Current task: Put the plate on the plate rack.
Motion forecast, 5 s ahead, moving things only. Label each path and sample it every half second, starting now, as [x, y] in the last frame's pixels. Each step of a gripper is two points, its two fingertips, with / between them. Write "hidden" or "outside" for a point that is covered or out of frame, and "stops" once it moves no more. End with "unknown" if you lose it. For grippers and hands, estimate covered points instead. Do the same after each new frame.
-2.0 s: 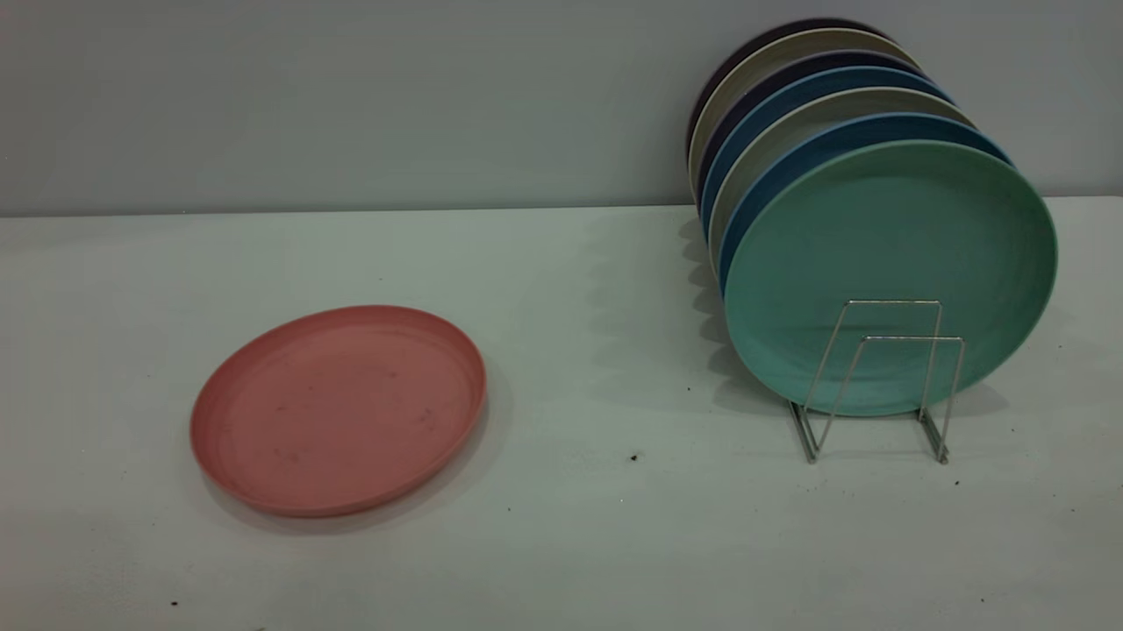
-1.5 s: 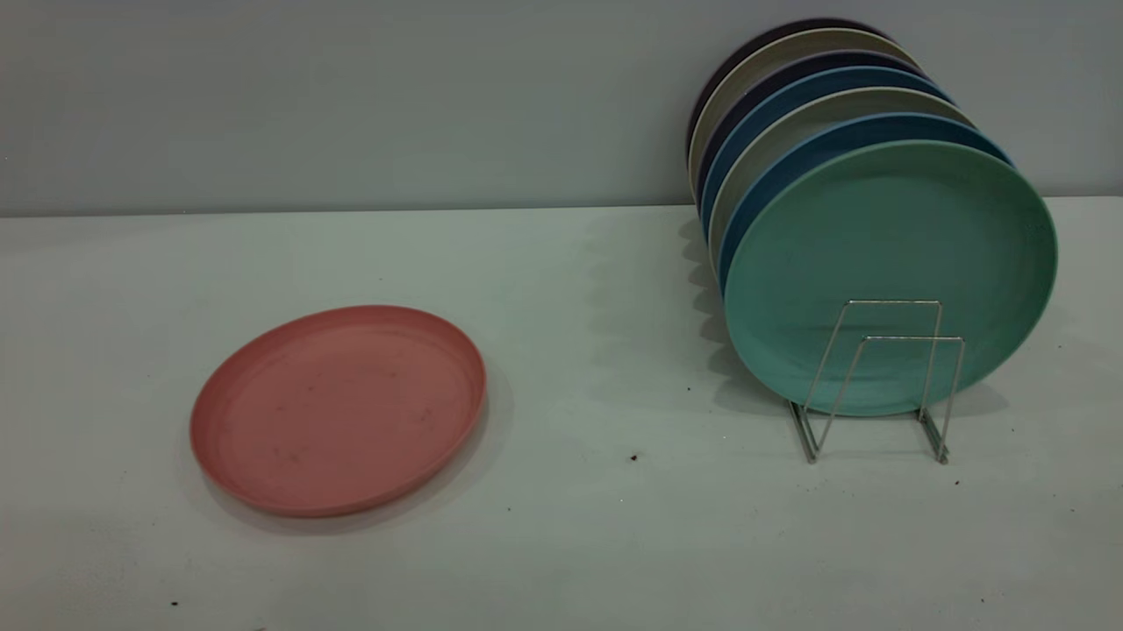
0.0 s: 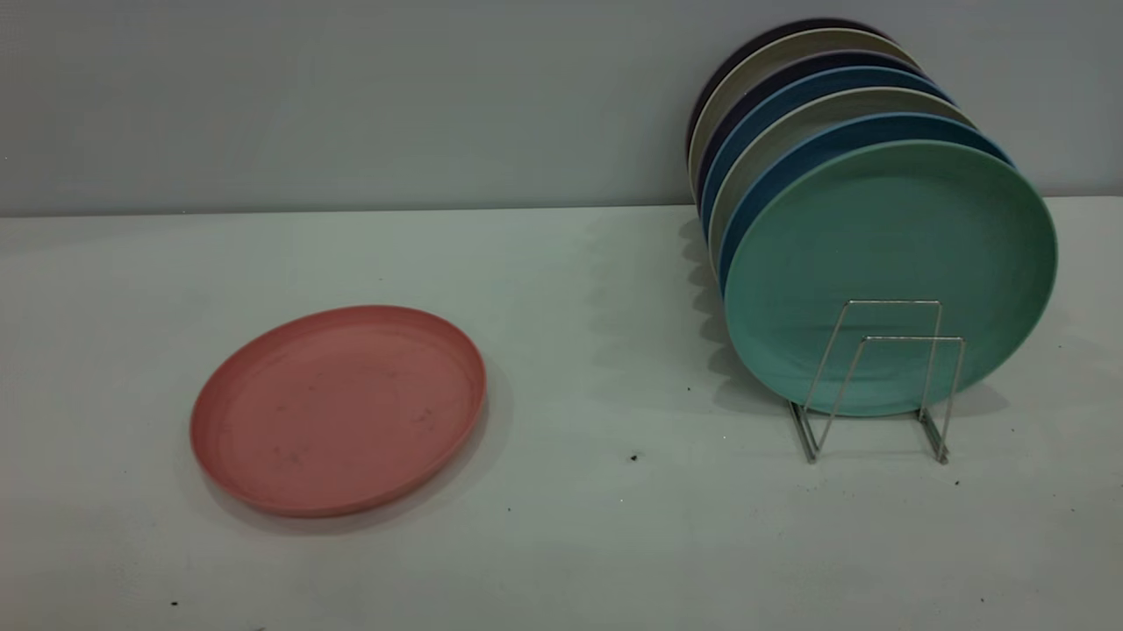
pink plate: [339, 410] [339, 410] [339, 410] [339, 410] [339, 410] [339, 410] [343, 409] [357, 396] [411, 376] [501, 366] [591, 357]
robot's left gripper: outside outside outside [64, 341]/[122, 314] [134, 427]/[181, 395] [167, 448]/[210, 415] [203, 441]/[239, 414] [219, 442]/[226, 437] [221, 319]/[223, 318] [264, 292]/[265, 292] [429, 326]/[430, 325]
robot's right gripper: outside outside outside outside outside outside outside outside outside [892, 187]/[928, 210] [826, 265]/[856, 291]

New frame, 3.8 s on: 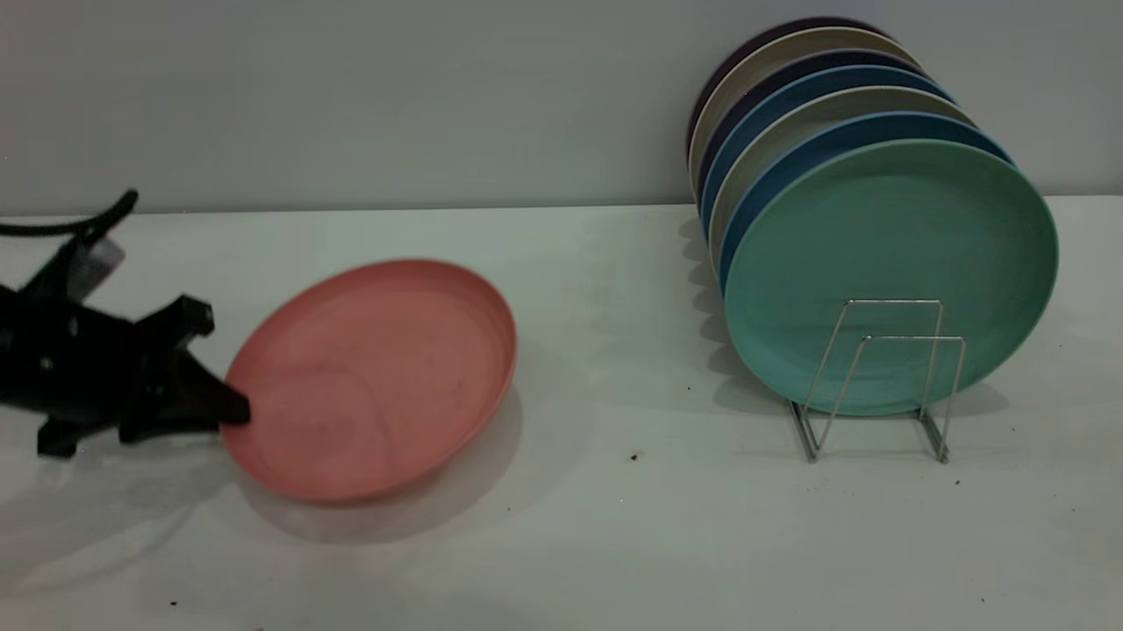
pink plate: [368, 380] [458, 371] [548, 362] [637, 348] [693, 335] [720, 337] [759, 341] [805, 358] [851, 375] [895, 294] [939, 203]
robot's left gripper: [237, 409]/[238, 408] [226, 278]/[227, 277] [354, 313]/[356, 312] [491, 319]/[492, 319] [543, 289]/[544, 289] [553, 292]/[555, 292] [588, 292]/[589, 291] [626, 293]/[627, 293] [581, 257]/[598, 249] [423, 265]/[454, 244] [414, 274]/[446, 256]
robot's right gripper: outside [983, 148]/[1026, 166] [845, 261]/[876, 284] [826, 271]/[855, 296] [845, 294]/[880, 315] [864, 315]/[903, 332] [861, 306]/[900, 324] [850, 297]/[872, 312] [887, 329]/[900, 334] [1010, 268]/[1016, 253] [1023, 143]/[1019, 120]

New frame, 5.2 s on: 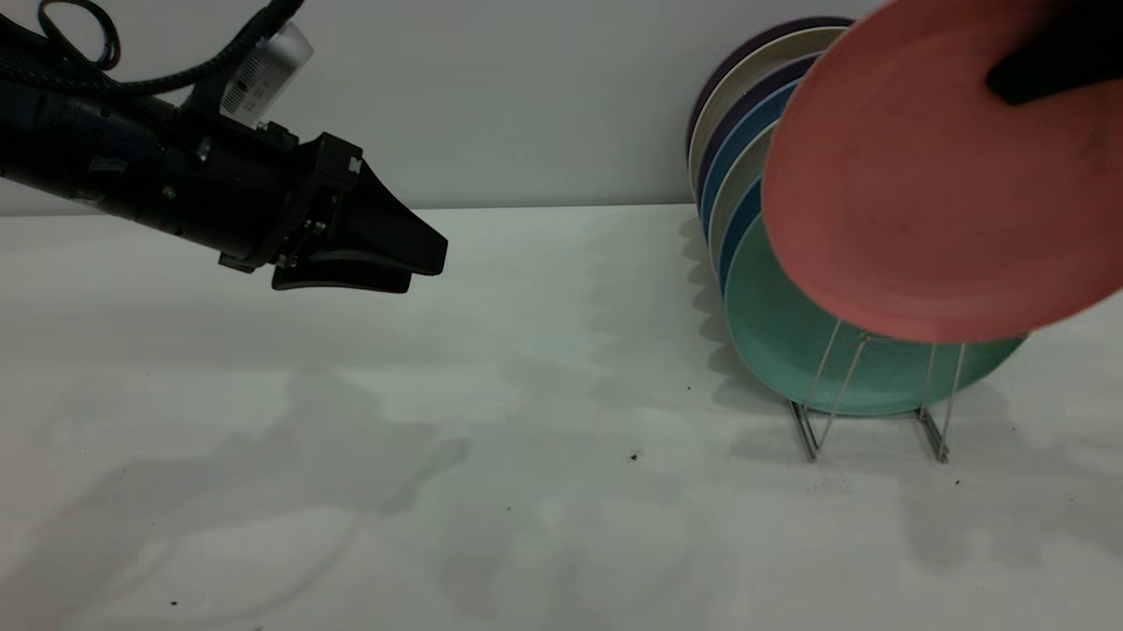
pink plate: [960, 160] [950, 183] [939, 207] [927, 246] [913, 303] [911, 312] stops
robot's left gripper: [411, 275]/[443, 258] [406, 276]/[440, 259] [404, 276]/[438, 260] [404, 276]/[437, 259] [364, 268]/[397, 248] [153, 266]/[198, 251] outside outside outside outside outside
robot's right gripper: [1005, 90]/[1002, 67] [1002, 89]/[998, 68] [953, 155]/[948, 135] [939, 174]/[932, 138] [902, 160]/[904, 125] [956, 112]/[1001, 135] outside outside outside outside outside

